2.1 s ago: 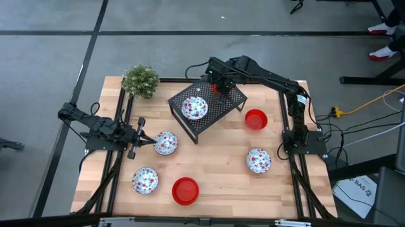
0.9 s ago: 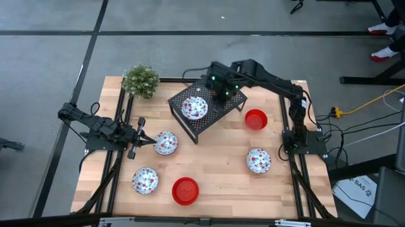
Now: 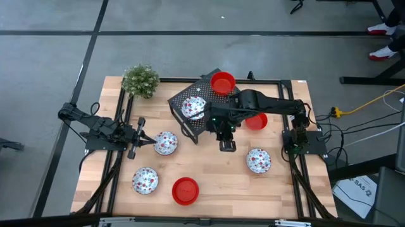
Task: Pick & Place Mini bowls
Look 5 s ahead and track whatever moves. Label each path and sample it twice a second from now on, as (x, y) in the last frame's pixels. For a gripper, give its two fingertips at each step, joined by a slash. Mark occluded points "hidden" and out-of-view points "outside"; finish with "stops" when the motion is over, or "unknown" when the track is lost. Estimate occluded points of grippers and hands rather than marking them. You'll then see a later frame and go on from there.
robot's right gripper: (217, 140)/(217, 134) (219, 149)/(218, 144) (237, 145)/(238, 139) (250, 136)/(253, 131) (250, 144)/(253, 140) (247, 155)/(252, 152) (245, 166)/(249, 163) (246, 169)/(250, 166) (247, 169)/(249, 167) (248, 168)/(249, 167) (245, 169)/(245, 169)

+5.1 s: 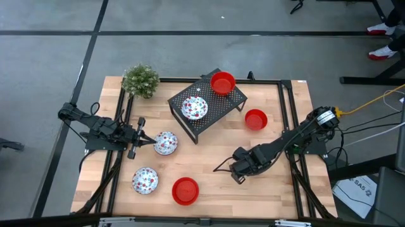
floral mini bowl: hidden hidden hidden (239, 112) (230, 106) (215, 100) (198, 98) (194, 101) (192, 105) stops
robot's right gripper: (245, 169)/(245, 169) (244, 165)/(245, 165) (242, 155)/(243, 154) (237, 133)/(237, 132) (231, 115)/(231, 115) (216, 116)/(216, 115) (202, 113)/(202, 112) (197, 116)/(197, 115) stops

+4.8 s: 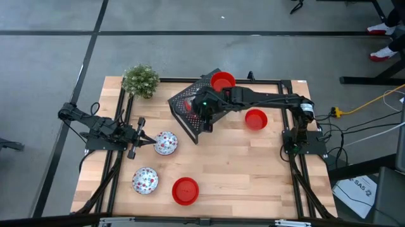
robot's right gripper: (196, 113)/(196, 111) (196, 115)/(196, 113) (195, 112)/(195, 110) (196, 112)/(196, 110) (219, 135)/(219, 133) (237, 149)/(237, 147) (255, 131)/(256, 129) (254, 133)/(255, 132) (251, 135)/(256, 129) (251, 134)/(256, 128) (247, 131)/(251, 126)

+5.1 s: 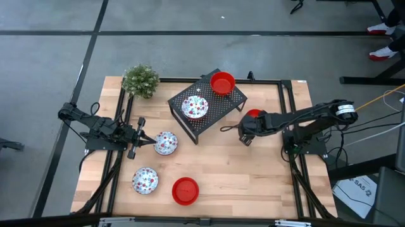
red mini bowl: (256, 119) (256, 119) (256, 119) (256, 119) (254, 123) (251, 127) (242, 130) (233, 131) (224, 120) (218, 102) (216, 89)
robot's right gripper: (247, 129)/(251, 125) (246, 126)/(250, 122) (247, 127)/(251, 123) (249, 129)/(253, 126) (250, 130)/(250, 130) (243, 135)/(243, 134) (236, 138)/(236, 138) (228, 140)/(228, 140) (220, 134)/(220, 134) (214, 115)/(214, 115) (214, 94)/(214, 93)

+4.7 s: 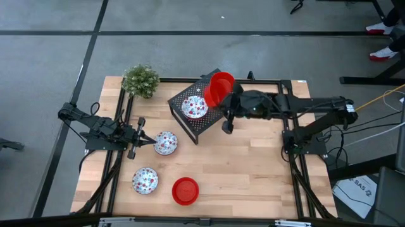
red mini bowl: (216, 93) (217, 85) (218, 78) (222, 78) (224, 80) (224, 83) stops
robot's right gripper: (212, 106)/(212, 106) (217, 87)/(218, 86) (213, 88)/(214, 87) (217, 87)/(218, 87) (220, 90)/(220, 89) (219, 89)/(221, 86) (215, 85)/(218, 81) (208, 103)/(210, 99) (208, 129)/(209, 125) (215, 146)/(216, 141) (216, 149)/(217, 145)

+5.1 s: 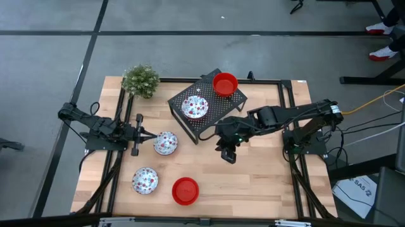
floral mini bowl: (165, 143) (165, 143) (165, 143) (165, 143) (165, 143) (165, 142) (165, 143) (167, 138) (168, 126) (169, 107) (178, 95)
robot's left gripper: (157, 137)/(157, 137) (156, 135)/(156, 135) (156, 151)/(155, 152) (159, 154)/(158, 157) (160, 153)/(159, 155) (161, 152)/(161, 154) (163, 154)/(162, 154) (166, 149)/(166, 149) (167, 134)/(167, 134) (167, 117)/(167, 117) (176, 106)/(176, 106)
robot's right gripper: (216, 149)/(217, 145) (212, 155)/(215, 152) (215, 167)/(217, 163) (221, 170)/(223, 165) stops

